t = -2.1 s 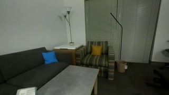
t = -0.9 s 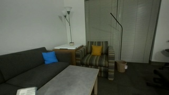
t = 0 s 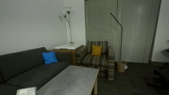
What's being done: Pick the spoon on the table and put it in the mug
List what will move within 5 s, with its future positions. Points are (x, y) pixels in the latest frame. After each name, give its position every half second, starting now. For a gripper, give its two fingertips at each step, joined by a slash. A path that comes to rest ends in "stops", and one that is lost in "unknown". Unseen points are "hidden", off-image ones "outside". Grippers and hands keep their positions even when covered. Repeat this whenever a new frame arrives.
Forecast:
black robot gripper: outside outside outside outside outside outside (29, 73)/(14, 92) (32, 82)/(19, 94) outside outside outside

